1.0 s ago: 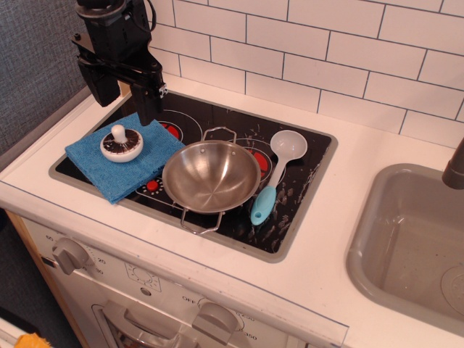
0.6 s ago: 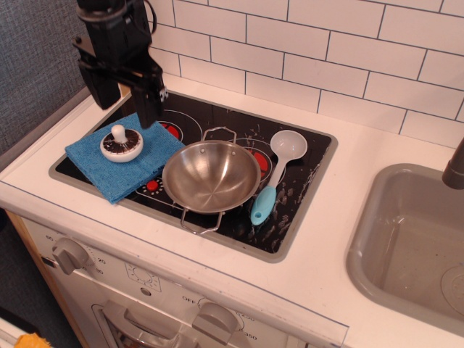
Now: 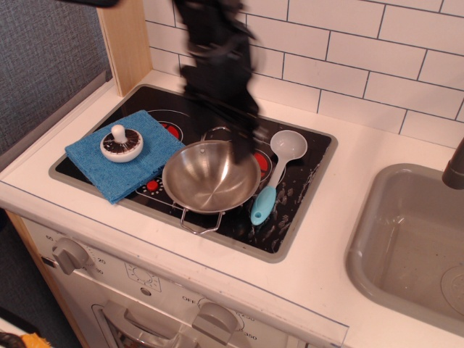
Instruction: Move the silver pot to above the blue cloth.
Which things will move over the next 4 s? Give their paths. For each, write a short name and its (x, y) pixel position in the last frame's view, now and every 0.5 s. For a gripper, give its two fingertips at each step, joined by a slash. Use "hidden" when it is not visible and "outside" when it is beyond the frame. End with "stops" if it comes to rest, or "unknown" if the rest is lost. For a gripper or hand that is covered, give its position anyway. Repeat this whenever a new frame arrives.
silver pot: (211, 178) (211, 178) (211, 178) (206, 172) (205, 148) (182, 88) (159, 87) (161, 91) (162, 97)
black robot gripper: (201, 138)/(243, 159) (214, 175)/(251, 204) (225, 200)/(249, 228) (224, 199)/(238, 213) (223, 154)/(233, 159) (204, 86)/(211, 89) (178, 86)/(185, 90) (173, 94)/(192, 101) (160, 99)/(199, 112)

